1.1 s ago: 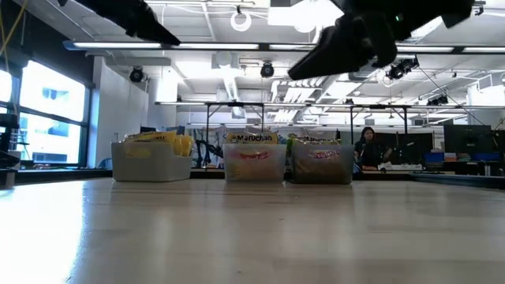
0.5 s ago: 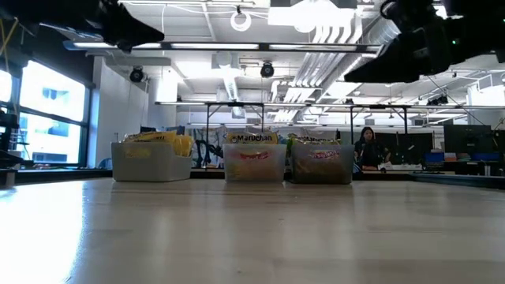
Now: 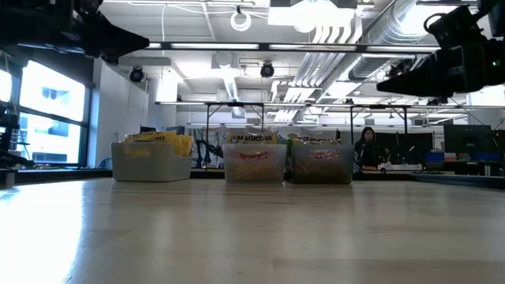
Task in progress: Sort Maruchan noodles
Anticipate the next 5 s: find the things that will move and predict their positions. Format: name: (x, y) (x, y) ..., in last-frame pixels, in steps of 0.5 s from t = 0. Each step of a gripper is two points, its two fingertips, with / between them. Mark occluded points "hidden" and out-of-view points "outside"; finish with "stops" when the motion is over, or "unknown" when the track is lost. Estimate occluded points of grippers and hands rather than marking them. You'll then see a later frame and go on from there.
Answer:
robot's left gripper: (150, 43)/(150, 43) (136, 49)/(136, 49) (127, 53)/(127, 53) (124, 59)/(124, 59) (123, 70)/(123, 70) (125, 61)/(125, 61) (133, 61)/(133, 61) (135, 57)/(135, 57) (135, 68)/(135, 68) (135, 74)/(135, 74) (135, 74)/(135, 74)
robot's right gripper: (376, 86)/(376, 86) (388, 84)/(388, 84) (397, 76)/(397, 76) (405, 80)/(405, 80) (405, 80)/(405, 80) (402, 78)/(402, 78) (383, 77)/(383, 77) (377, 92)/(377, 92) (379, 103)/(379, 103) stops

